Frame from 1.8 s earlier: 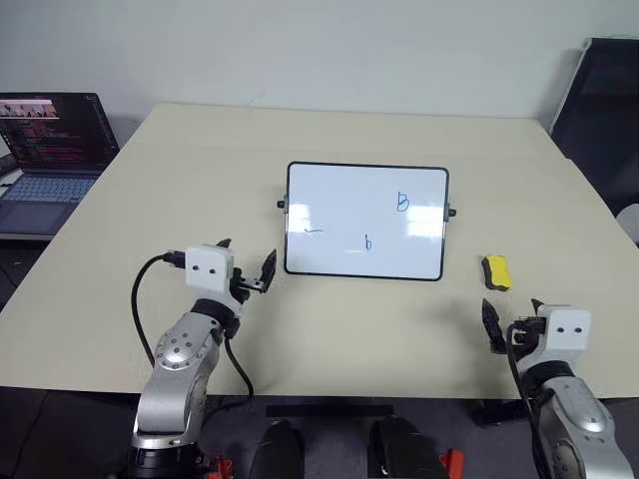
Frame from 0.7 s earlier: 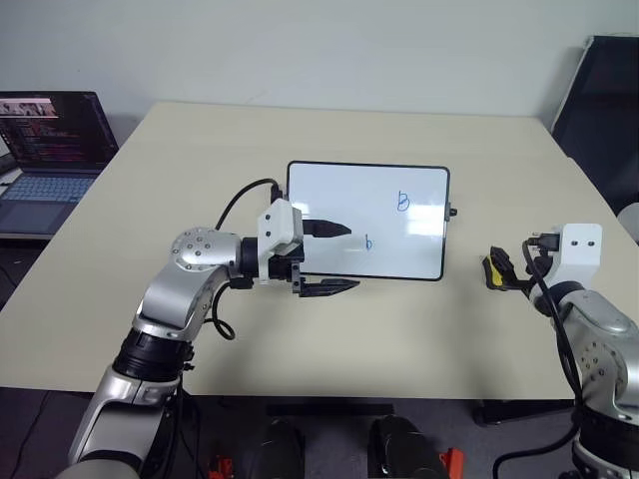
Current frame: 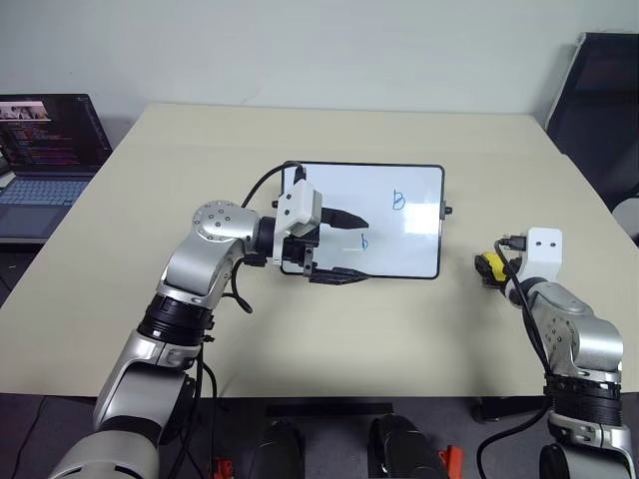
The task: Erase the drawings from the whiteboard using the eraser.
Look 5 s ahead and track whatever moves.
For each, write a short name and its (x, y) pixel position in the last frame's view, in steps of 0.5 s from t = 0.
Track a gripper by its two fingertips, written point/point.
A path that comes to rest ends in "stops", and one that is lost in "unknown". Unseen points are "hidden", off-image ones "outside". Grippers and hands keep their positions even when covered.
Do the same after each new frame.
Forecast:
yellow and black eraser: (493, 270) (492, 267) (464, 252) (420, 210) (401, 205) (399, 207) (399, 200) (401, 225) (395, 253) (383, 273) (373, 254)
left gripper: (369, 226)/(370, 276) (354, 216)/(363, 264) (329, 205)/(347, 245) (315, 204)/(339, 239) (313, 204)/(338, 239) (313, 202)/(337, 237) (312, 204)/(336, 239) (293, 216)/(317, 250) (267, 242)/(291, 276) (275, 253)/(297, 290) (285, 254)/(306, 292)
right gripper: (475, 256)/(515, 257) (475, 254)/(506, 255) (446, 240)/(474, 240) (403, 202)/(430, 199) (386, 201)/(409, 193) (384, 207)/(406, 196) (384, 200)/(406, 189) (383, 224)/(406, 213) (373, 251)/(396, 240) (362, 273)/(383, 260) (356, 257)/(374, 241)

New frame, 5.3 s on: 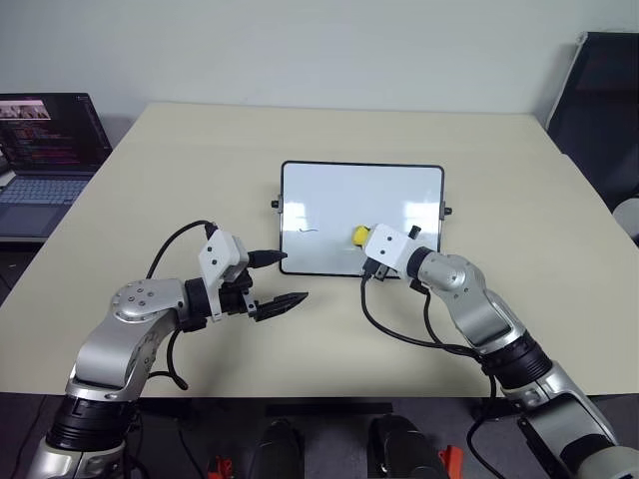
yellow and black eraser: (369, 241) (379, 234) (378, 247) (375, 265) (366, 265) (331, 243) (303, 224) (309, 231) (314, 236) (320, 239) (330, 238)
left gripper: (288, 255)/(309, 293) (289, 255)/(310, 293) (269, 257)/(294, 291) (244, 260)/(274, 288) (226, 257)/(261, 284) (225, 248)/(260, 275) (229, 241)/(265, 268) (233, 242)/(267, 268) (237, 241)/(271, 268) (240, 242)/(274, 269) (242, 242)/(275, 269)
right gripper: (356, 245)/(372, 229) (366, 238)/(382, 222) (361, 250)/(379, 235) (355, 265)/(376, 251) (343, 265)/(365, 251) (312, 246)/(331, 230) (291, 231)/(303, 212) (298, 240)/(307, 219) (303, 247)/(309, 224) (309, 250)/(314, 227) (319, 248)/(323, 226)

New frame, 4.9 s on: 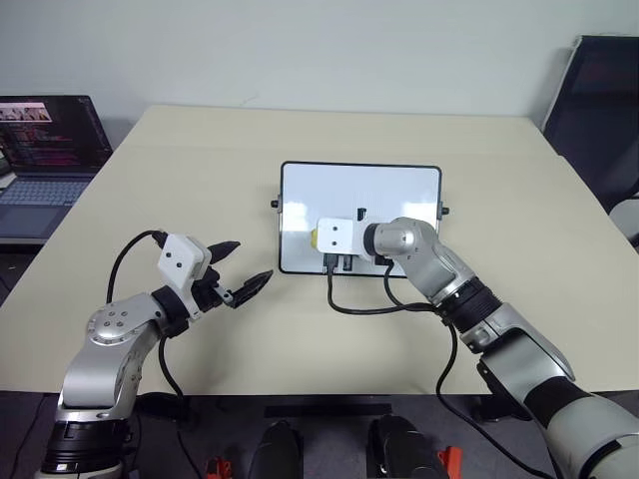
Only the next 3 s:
yellow and black eraser: (326, 239) (343, 231) (401, 233) (499, 280) (502, 267) stops
left gripper: (241, 243)/(274, 269) (248, 238)/(279, 267) (313, 217)/(335, 258) (411, 242)/(414, 294) (421, 249)/(423, 300) (394, 247)/(405, 292) (282, 228)/(317, 249)
right gripper: (316, 250)/(319, 228) (332, 241)/(338, 219) (382, 230)/(406, 221) (484, 273)/(511, 268) (486, 258)/(514, 255) (474, 250)/(521, 249) (444, 272)/(491, 266)

